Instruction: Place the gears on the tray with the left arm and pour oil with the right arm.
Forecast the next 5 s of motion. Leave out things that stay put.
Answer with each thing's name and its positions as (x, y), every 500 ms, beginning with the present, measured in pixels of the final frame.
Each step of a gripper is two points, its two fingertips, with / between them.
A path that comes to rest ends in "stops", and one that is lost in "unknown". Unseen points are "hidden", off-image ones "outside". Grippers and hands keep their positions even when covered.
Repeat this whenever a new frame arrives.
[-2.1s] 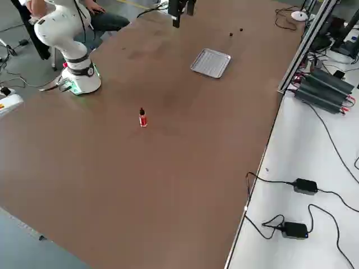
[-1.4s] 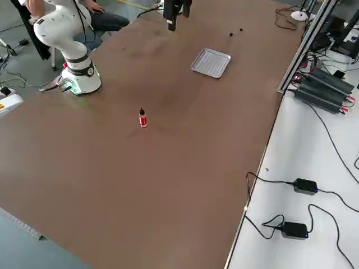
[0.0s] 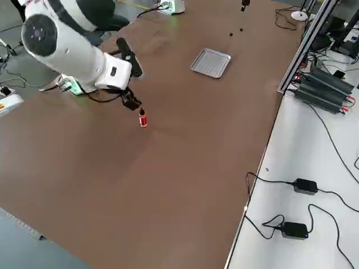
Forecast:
small oil bottle with red label: (143, 118) (143, 118) (143, 118) (143, 118) (143, 118) (143, 118) (143, 118) (144, 117) (150, 115) (158, 110) (164, 107)
left gripper: (140, 104)/(130, 94) (142, 113)/(126, 105) (144, 124)/(127, 110) (149, 123)/(133, 114) (151, 123)/(136, 115) (151, 122)/(138, 115) (150, 120)/(140, 115) (149, 118)/(141, 116) (154, 115)/(147, 114) (163, 111)/(155, 109) (168, 108)/(161, 106)
right gripper: (242, 11)/(244, 9) (236, 27)/(238, 25) (231, 35)/(233, 32) (231, 37)/(232, 34) (230, 38)/(232, 34) stops

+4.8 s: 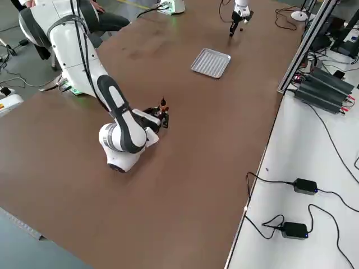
small oil bottle with red label: (164, 108) (164, 105) (165, 102) (167, 99) (172, 90) (174, 86) (176, 82) (178, 77) (179, 70) (181, 63) (182, 56)
small black gear: (231, 34) (226, 40) (221, 45) (216, 50) (212, 55) (211, 58) (210, 61) stops
left gripper: (168, 109)/(160, 107) (168, 106)/(161, 104) (169, 104)/(162, 102) (170, 100)/(163, 98) (176, 92)/(168, 90) (178, 88)/(170, 86) (180, 84)/(172, 82) (181, 80)/(174, 77) (182, 73)/(175, 71) (184, 66)/(177, 63) (184, 59)/(178, 55)
right gripper: (231, 36)/(232, 34) (226, 41)/(227, 39) (221, 46)/(222, 44) (216, 51)/(217, 50) (211, 57)/(213, 55) (211, 59)/(212, 57) (210, 62)/(211, 60) (215, 60)/(216, 58) (225, 53)/(226, 51) (237, 41)/(238, 39) (246, 32)/(247, 29)

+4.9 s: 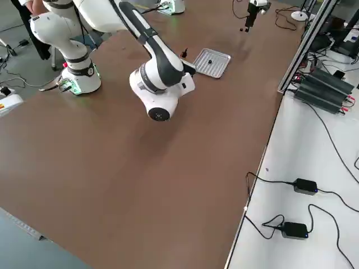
small oil bottle with red label: (182, 57) (182, 54) (181, 51) (181, 48) (180, 48) (179, 47) (178, 45) (177, 43) (177, 41) (177, 39) (179, 37)
small black gear: (241, 30) (241, 30) (241, 30) (241, 30) (241, 30) (241, 30) (240, 31) (236, 36) (229, 42) (218, 50) (211, 56)
left gripper: (185, 59)/(178, 56) (184, 57)/(177, 53) (183, 54)/(177, 50) (182, 51)/(177, 47) (181, 51)/(177, 46) (180, 50)/(175, 44) (178, 49)/(174, 43) (177, 47)/(174, 41) (177, 45)/(174, 39) (177, 43)/(174, 37) (179, 41)/(177, 34)
right gripper: (246, 32)/(248, 29) (244, 32)/(246, 29) (242, 32)/(244, 29) (240, 31)/(242, 29) (240, 32)/(241, 29) (240, 32)/(242, 29) (240, 33)/(241, 31) (236, 37)/(237, 35) (229, 43)/(231, 41) (218, 52)/(219, 50) (211, 58)/(213, 55)

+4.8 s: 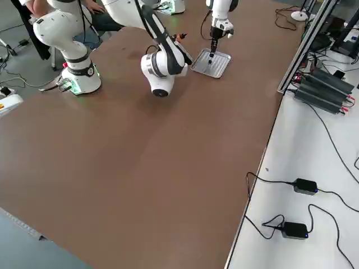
small oil bottle with red label: (177, 38) (182, 36) (188, 34) (194, 35) (201, 35) (202, 37) (203, 38) (204, 39) (204, 40) stops
left gripper: (177, 41)/(174, 35) (182, 40)/(180, 33) (187, 38)/(186, 31) (194, 39)/(193, 31) (201, 39)/(200, 31) (201, 40)/(202, 33) (201, 42)/(203, 34) (201, 42)/(204, 35) (201, 42)/(205, 35) stops
right gripper: (211, 57)/(213, 55) (211, 58)/(213, 56) (214, 56)/(216, 54) (230, 44)/(232, 42) (247, 31)/(248, 29) outside outside outside outside outside outside

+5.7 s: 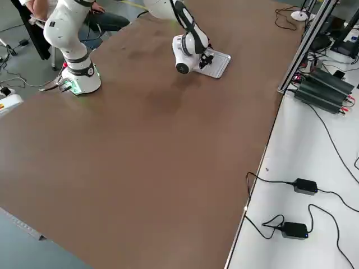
small oil bottle with red label: (206, 43) (215, 32) (207, 47) (199, 62) (187, 74) (174, 85) (163, 96) (162, 104) (161, 106) stops
left gripper: (203, 44)/(208, 38) (221, 32)/(214, 30) (211, 48)/(204, 44) (200, 65)/(195, 59) (189, 78)/(183, 73) (177, 89)/(170, 86) (167, 99)/(160, 98) (165, 106)/(158, 104) (165, 107)/(158, 105) (166, 109)/(157, 106) (167, 110)/(156, 105)

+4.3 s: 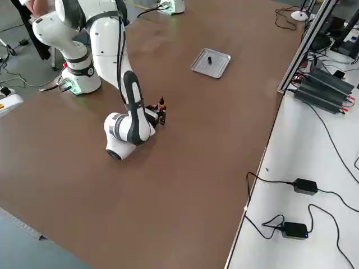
left gripper: (165, 108)/(158, 106) (167, 110)/(156, 106) (168, 111)/(155, 105) (169, 111)/(154, 103) (171, 103)/(155, 96) (173, 96)/(156, 88) (174, 91)/(158, 83) (173, 89)/(161, 81) (171, 86)/(163, 78) (162, 78)/(157, 72) (157, 66)/(158, 59)

